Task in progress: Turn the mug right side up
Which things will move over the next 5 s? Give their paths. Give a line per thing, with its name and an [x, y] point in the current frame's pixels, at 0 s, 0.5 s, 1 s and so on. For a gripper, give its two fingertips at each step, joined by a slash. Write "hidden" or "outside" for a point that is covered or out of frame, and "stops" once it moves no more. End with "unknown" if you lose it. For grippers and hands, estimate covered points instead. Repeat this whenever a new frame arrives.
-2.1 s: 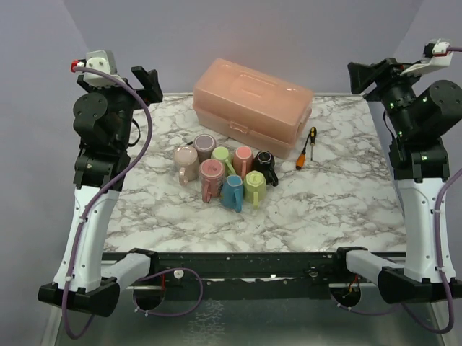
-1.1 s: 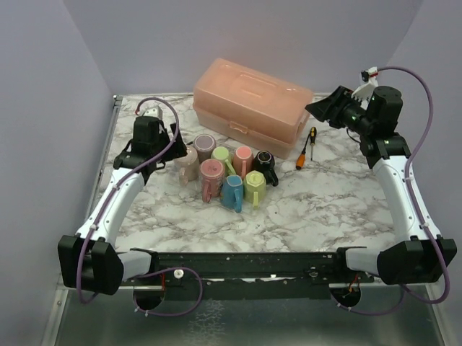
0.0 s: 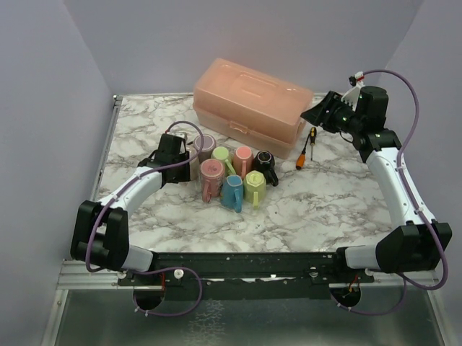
cream glossy mug: [186, 164] [186, 164] [203, 132] [221, 95] [240, 58] [246, 50] [246, 47] [246, 41] [260, 40] [274, 39] [293, 67]
robot's left gripper: [182, 177]/[189, 176] [182, 175]/[186, 175] [174, 148]/[179, 148] [189, 104]/[194, 105] [230, 74]/[233, 76] [237, 68]/[240, 71] [239, 68]/[241, 71] [236, 66]/[238, 68] [223, 64]/[236, 77] [205, 77]/[226, 79] [191, 96]/[217, 96]
robot's right gripper: [302, 115]/[311, 119] [302, 115]/[311, 118] [296, 119]/[306, 122] [275, 115]/[284, 114] [247, 107]/[249, 100] [250, 87]/[246, 80] [241, 77]/[237, 73] [237, 73]/[236, 71] [247, 66]/[247, 64] [273, 57]/[276, 56] [317, 86]/[321, 86]

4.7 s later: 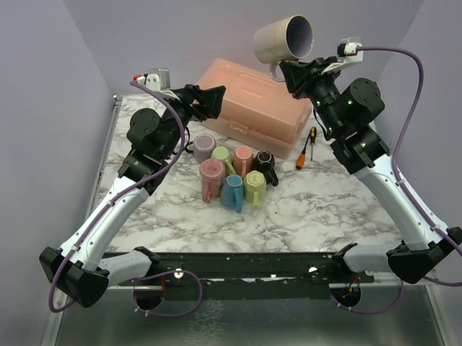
cream glossy mug: [284, 42] [298, 80] [312, 118] [324, 149] [326, 149] stops
robot's left gripper: [200, 86]/[223, 86] [188, 98]/[215, 97] [188, 107]/[215, 106] [198, 116]/[224, 119] [199, 115]/[225, 118] [200, 120]/[226, 123] [190, 141]/[210, 145] [195, 170]/[212, 174] [197, 187]/[212, 190] [204, 186]/[216, 188] [207, 188]/[211, 189]
robot's right gripper: [285, 61]/[288, 60] [331, 110]/[335, 111] [334, 149]/[337, 151] [325, 154]/[328, 155] [327, 155]/[330, 156] [327, 154]/[341, 158] [322, 138]/[336, 142] [316, 136]/[328, 141] [315, 137]/[326, 142] stops

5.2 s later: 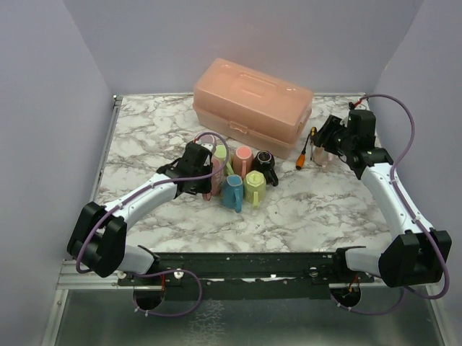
pink patterned mug: [210, 177] [199, 164] [193, 143] [241, 102] [268, 78] [271, 74] [269, 71] [269, 66] [272, 60] [300, 54] hidden
robot's left gripper: [208, 187]/[210, 188] [195, 177]/[198, 178] [194, 150]/[197, 151] [243, 108]/[246, 108] [264, 94]/[265, 96] [265, 94]/[265, 95] [264, 92]/[265, 94] [263, 89]/[266, 100] [253, 87]/[264, 102] [235, 96]/[255, 107] [226, 101]/[248, 110]
robot's right gripper: [313, 138]/[324, 142] [316, 135]/[326, 140] [307, 123]/[325, 131] [291, 114]/[298, 113] [267, 118]/[267, 109] [269, 104]/[265, 98] [265, 98]/[264, 98] [267, 94]/[266, 92] [279, 81]/[281, 79] [302, 72]/[306, 72] [353, 93]/[357, 94]

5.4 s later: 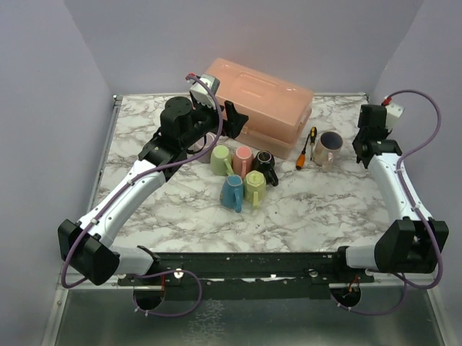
robot's left gripper: [225, 107]/[248, 116] [225, 110]/[247, 119] [226, 111]/[248, 120] [224, 108]/[247, 117] [221, 115]/[244, 123] [211, 151]/[233, 151] [212, 163]/[231, 158] [208, 166]/[228, 162] [207, 166]/[219, 164] [210, 170]/[219, 169] [213, 168]/[218, 168]
robot's right gripper: [367, 142]/[370, 144] [359, 157]/[362, 159] [354, 163]/[357, 164] [350, 164]/[360, 169] [355, 144]/[366, 152] [330, 135]/[339, 141] [328, 135]/[336, 141] [325, 136]/[333, 141] stops

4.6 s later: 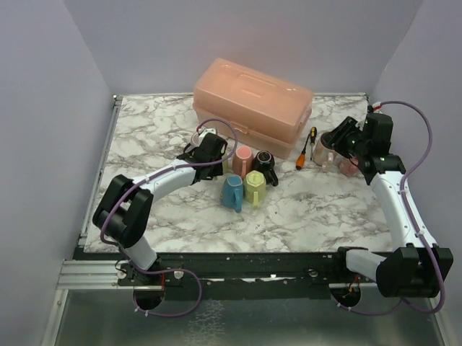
smooth light green mug: [219, 161] [219, 161] [221, 159] [223, 146] [237, 117] [264, 86] [270, 83] [270, 80] [280, 76] [292, 96] [305, 121]
robot's left gripper: [210, 170]/[219, 169] [214, 168]/[218, 168] [215, 168]/[217, 168] [219, 155]/[221, 156] [231, 121]/[233, 122] [257, 99]/[258, 99] [262, 99]/[263, 100] [262, 97]/[263, 98] [260, 91]/[266, 102] [243, 84]/[263, 93] [228, 89]/[253, 97]
robot's right gripper: [323, 137]/[331, 142] [323, 137]/[330, 142] [323, 136]/[331, 141] [318, 129]/[326, 133] [297, 122]/[308, 125] [263, 125]/[265, 119] [263, 111]/[260, 105] [263, 102]/[263, 102] [271, 99]/[271, 99] [305, 94]/[306, 94] [314, 136]/[316, 136]

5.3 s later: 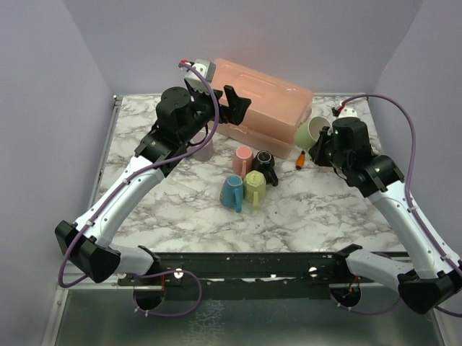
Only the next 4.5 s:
smooth light green mug: [312, 135] [303, 156] [299, 169] stops
robot's left gripper: [224, 92]/[250, 100] [218, 98]/[245, 105] [217, 99]/[243, 106] [214, 101]/[241, 109] [211, 114]/[237, 121] [183, 130]/[208, 138] [184, 140]/[206, 145] [190, 146]/[210, 150] [198, 153]/[207, 155] [200, 155]/[206, 157]
robot's right gripper: [313, 151]/[314, 151] [305, 175]/[307, 175] [301, 185]/[302, 185] [299, 180]/[302, 180] [296, 169]/[311, 174] [295, 158]/[311, 163] [293, 156]/[309, 161] [293, 156]/[309, 161] [291, 157]/[307, 162] [289, 156]/[304, 161]

